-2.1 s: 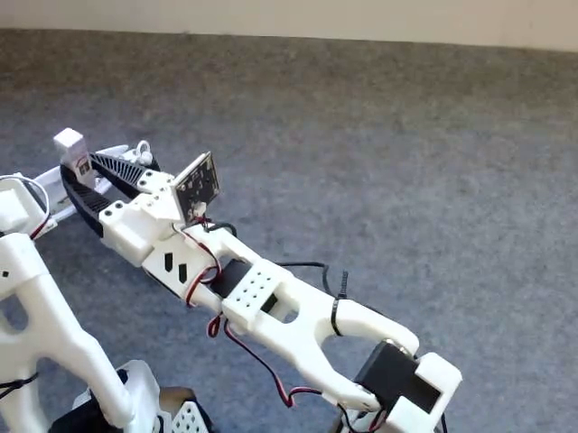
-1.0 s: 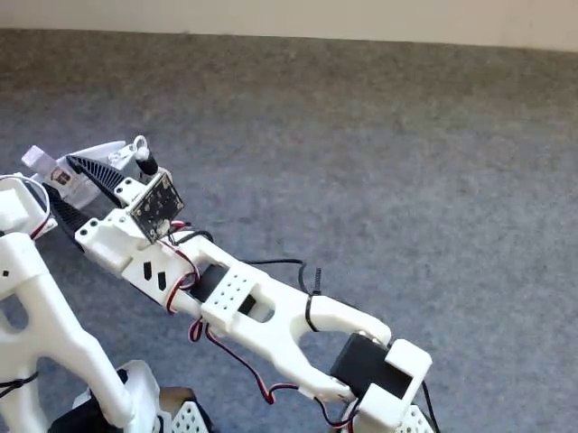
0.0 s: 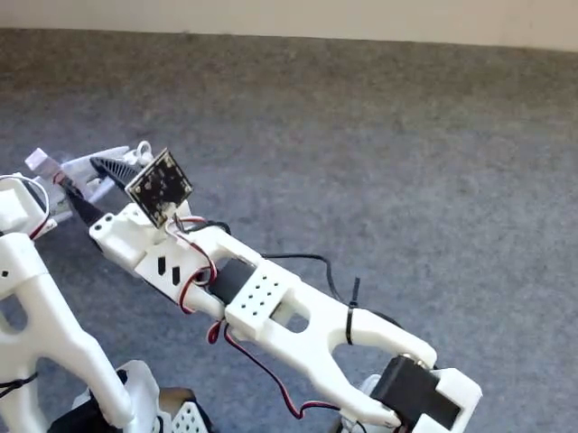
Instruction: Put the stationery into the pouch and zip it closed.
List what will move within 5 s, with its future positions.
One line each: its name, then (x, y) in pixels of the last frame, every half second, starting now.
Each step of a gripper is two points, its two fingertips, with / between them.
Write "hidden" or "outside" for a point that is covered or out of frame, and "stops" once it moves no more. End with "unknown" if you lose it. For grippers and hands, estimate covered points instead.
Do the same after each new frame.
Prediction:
translucent white zipper pouch: (77, 186) (76, 187) (75, 188) (62, 194) (31, 209) (14, 217) (11, 219) (11, 219) (11, 220) (18, 216) (26, 212)
green and white glue stick: hidden hidden hidden (154, 261) (154, 261) (154, 261) (154, 261) (154, 261) (154, 261) (156, 245) (159, 230)
right gripper: (62, 180)/(90, 160) (73, 183)/(94, 166) (84, 185)/(98, 172) (91, 191)/(104, 179) (94, 203)/(114, 186) (114, 235)/(140, 217) (129, 255)/(156, 239) (134, 260)/(158, 244) (138, 264)/(160, 250) (141, 247)/(162, 233) (144, 229)/(165, 216)

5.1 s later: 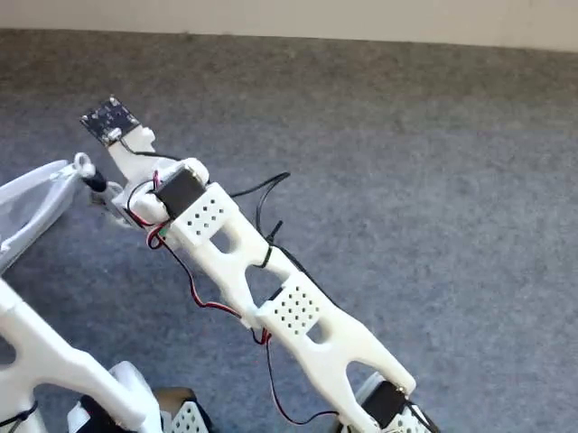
translucent white zipper pouch: (27, 211) (63, 186) (109, 182) (137, 192) stops
green and white glue stick: (160, 226) hidden hidden (183, 114) (186, 128) (194, 166) (203, 203) (196, 211) (179, 201) (163, 191) (154, 179)
left gripper: outside (14, 206)/(22, 215) (53, 198)/(59, 208) (79, 197)/(83, 207) stops
right gripper: (144, 226)/(165, 213) (147, 174)/(170, 161) (155, 128)/(182, 113) (150, 106)/(181, 89) (150, 122)/(183, 102) (158, 162)/(190, 138) (166, 202)/(197, 175) (161, 210)/(192, 182) (148, 198)/(179, 170) (135, 186)/(166, 158) (131, 173)/(159, 148)

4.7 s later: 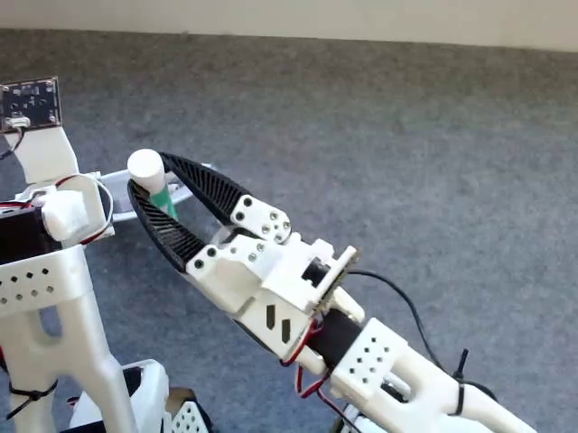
green and white glue stick: (156, 187) (153, 174) (151, 176) (153, 180) (150, 191) (147, 198) stops
right gripper: (130, 181)/(161, 153) (131, 167)/(158, 144) (129, 169)/(155, 148) (133, 172)/(156, 150) (136, 173)/(157, 150) (151, 159)/(173, 138) (178, 174)/(201, 153) (205, 202)/(227, 181) (216, 207)/(238, 191) (217, 201)/(239, 194) (213, 199)/(234, 185)

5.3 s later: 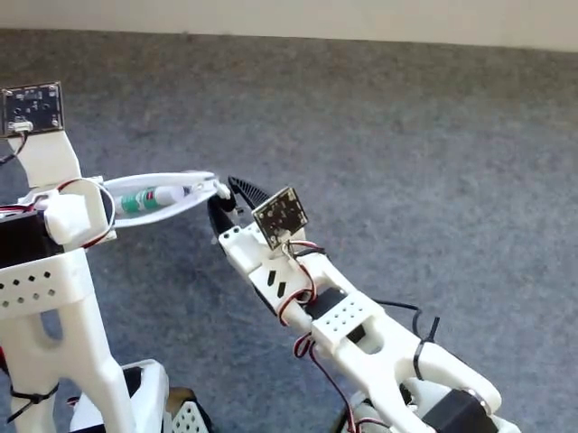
translucent white zipper pouch: (146, 200) (146, 198) (149, 201) (149, 201) (149, 201) (149, 201) (150, 200) (163, 202) (180, 204) (197, 207) (228, 210)
green and white glue stick: (148, 199) (148, 198) (149, 201) (149, 202) (149, 202) (149, 201) (149, 201) (164, 205) (182, 209) (201, 213) (231, 232)
left gripper: (84, 204)/(88, 214) (84, 204)/(88, 214) (84, 204)/(88, 214) (84, 204)/(88, 214) (84, 204)/(88, 214) (84, 204)/(88, 214) (84, 204)/(88, 214) (104, 197)/(110, 206) (129, 189)/(137, 196) (154, 181)/(163, 187) (209, 193)/(217, 201)
right gripper: (210, 198)/(229, 178) (206, 193)/(222, 181) (213, 202)/(230, 189) (213, 205)/(233, 189) (210, 207)/(233, 189) (214, 209)/(233, 194) (224, 214)/(242, 202) (227, 238)/(247, 224) (229, 267)/(250, 250) (230, 295)/(254, 276) (224, 315)/(248, 293)

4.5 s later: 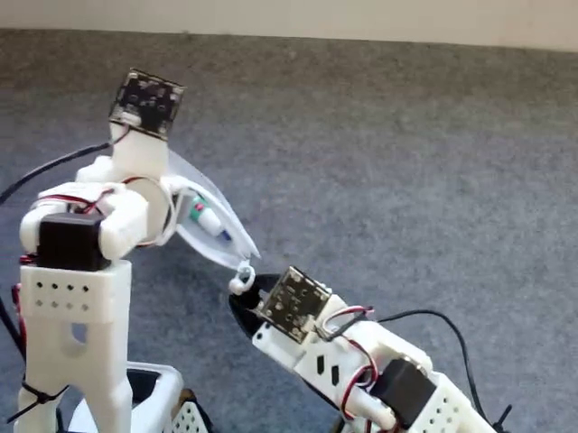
translucent white zipper pouch: (197, 207) (228, 210) (260, 225) (287, 229) (307, 214) (317, 210) (322, 206) (327, 201) (329, 197) (326, 196) (318, 195)
green and white glue stick: (201, 213) (231, 232) (279, 229) (316, 216) (329, 200) (339, 193) hidden hidden hidden hidden hidden
left gripper: (154, 181)/(163, 187) (209, 193)/(217, 201) (238, 204)/(245, 213) (254, 212)/(260, 222) (262, 218)/(268, 228) (279, 221)/(285, 231) (296, 207)/(302, 217) (305, 204)/(312, 214) (309, 203)/(316, 213) (303, 204)/(309, 213) (288, 203)/(294, 213)
right gripper: (230, 295)/(254, 276) (224, 315)/(248, 293) (229, 312)/(254, 291) (250, 292)/(276, 275) (286, 260)/(316, 247) (307, 247)/(339, 233) (310, 244)/(343, 231) (323, 239)/(355, 227) (336, 228)/(366, 215) (349, 214)/(375, 201) (355, 204)/(381, 194)

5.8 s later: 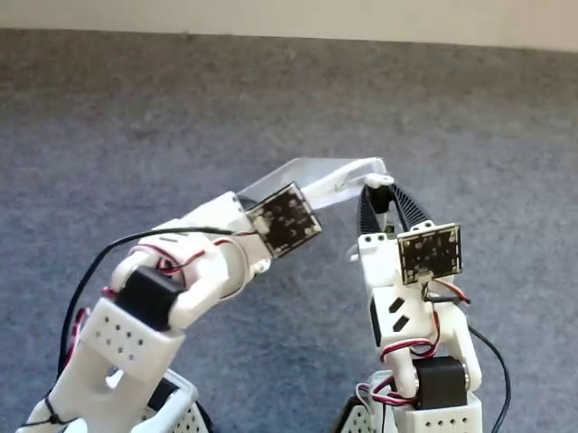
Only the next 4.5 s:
translucent white zipper pouch: (306, 195) (277, 202) (248, 210) (221, 207) (183, 180) (147, 166) (176, 181) (204, 197) (229, 227) (238, 244)
green and white glue stick: hidden hidden hidden hidden hidden hidden hidden (208, 189) (221, 205) (230, 216)
left gripper: (264, 203)/(270, 211) (234, 217)/(241, 224) (205, 230)/(212, 237) (176, 235)/(184, 241) (142, 222)/(151, 226) (121, 212)/(135, 215) (148, 217)/(181, 223) (174, 223)/(226, 231) (197, 226)/(248, 236) (196, 226)/(221, 231)
right gripper: (366, 187)/(391, 183) (366, 191)/(400, 183) (366, 196)/(409, 182) (357, 205)/(409, 186) (341, 222)/(391, 201) (338, 225)/(387, 206) (338, 225)/(387, 206) (338, 225)/(387, 206) (338, 226)/(387, 207) (338, 226)/(366, 214)

